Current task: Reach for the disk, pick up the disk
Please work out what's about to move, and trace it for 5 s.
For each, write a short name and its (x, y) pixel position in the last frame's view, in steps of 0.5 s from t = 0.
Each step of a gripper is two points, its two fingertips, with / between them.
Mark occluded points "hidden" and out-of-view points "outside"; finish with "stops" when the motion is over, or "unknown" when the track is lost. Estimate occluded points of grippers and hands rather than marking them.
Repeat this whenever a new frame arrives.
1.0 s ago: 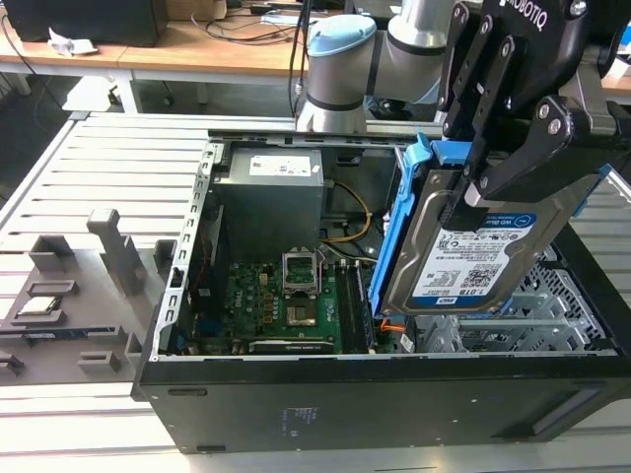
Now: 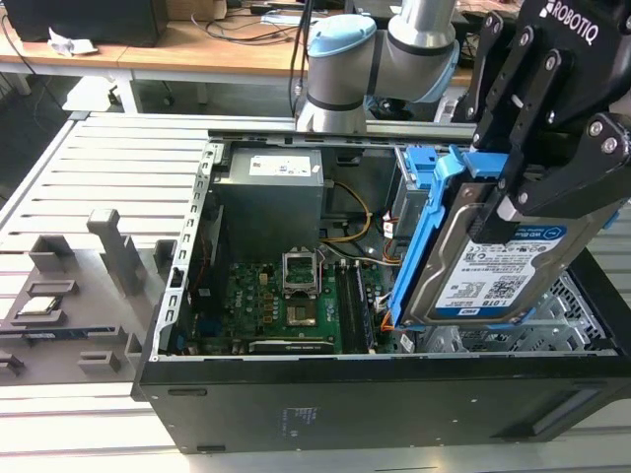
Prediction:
hard disk in blue caddy: (504, 245) (521, 247) (539, 247) (554, 247) (563, 247) (577, 248) (592, 248) (601, 248) (599, 243) (594, 242) (585, 248)
black two-finger gripper: (490, 242)/(486, 229) (510, 243)/(505, 229) (529, 243)/(524, 230) (547, 243)/(541, 230) (558, 243)/(552, 230) (574, 244)/(568, 230) (590, 244)/(584, 231) (600, 244)/(594, 231) (598, 240)/(591, 226) (593, 241)/(586, 227) (585, 249)/(578, 236)

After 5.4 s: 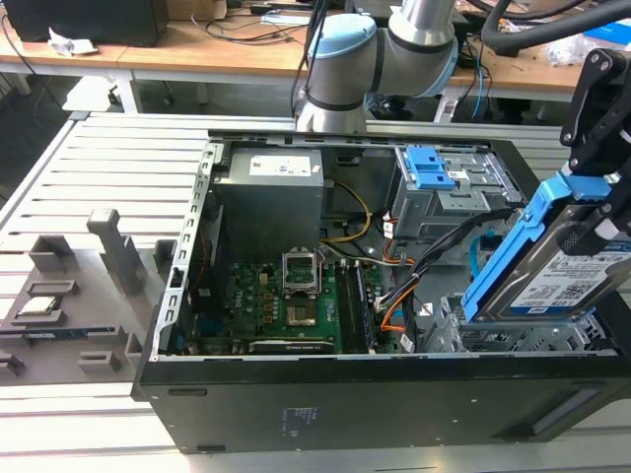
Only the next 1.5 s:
hard disk in blue caddy: (578, 253) (570, 252) (564, 251) (562, 250)
black two-finger gripper: (578, 255)/(572, 242) (570, 253)/(564, 240) (564, 251)/(558, 238) (562, 250)/(556, 237)

